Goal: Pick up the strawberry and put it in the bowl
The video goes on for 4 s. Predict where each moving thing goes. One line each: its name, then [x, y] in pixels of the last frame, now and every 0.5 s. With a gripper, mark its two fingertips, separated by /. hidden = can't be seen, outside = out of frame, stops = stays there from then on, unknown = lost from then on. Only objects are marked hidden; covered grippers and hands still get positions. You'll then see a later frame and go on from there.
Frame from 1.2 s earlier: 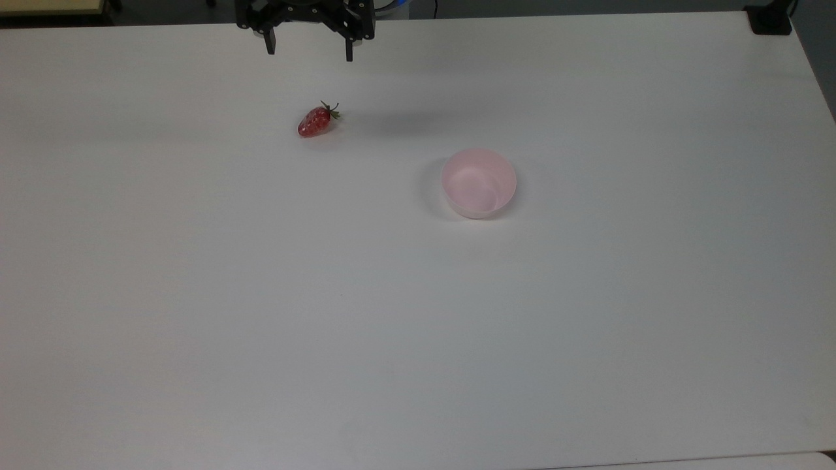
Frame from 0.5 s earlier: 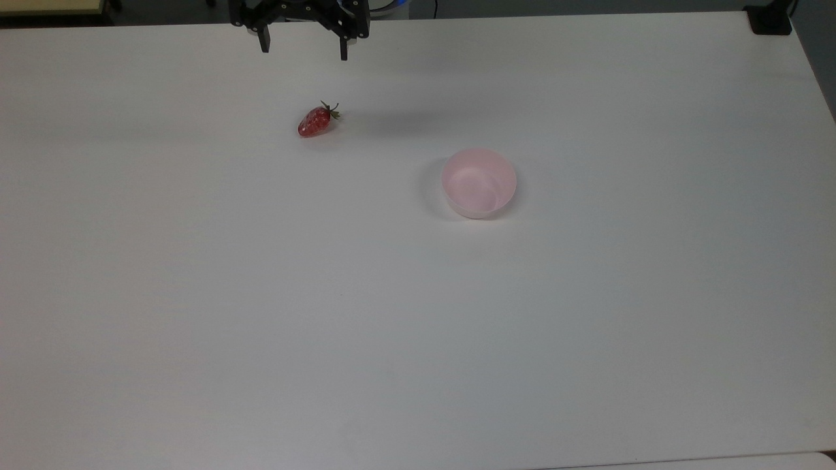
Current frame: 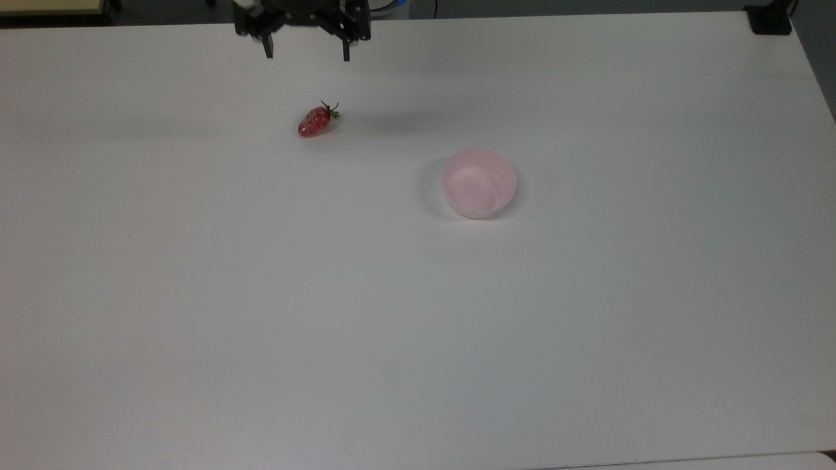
red strawberry: [317, 121] [317, 121] [317, 121] [316, 122] [311, 115] [377, 111] [465, 145] [480, 188] [487, 188]
gripper: [271, 47]/[341, 53] [262, 80]/[323, 81] [272, 102]/[319, 123] [297, 113]/[328, 129] [307, 120]/[311, 122] [354, 110]/[358, 111] [481, 162]/[488, 163] [452, 183]/[501, 190] [362, 113]/[430, 121]

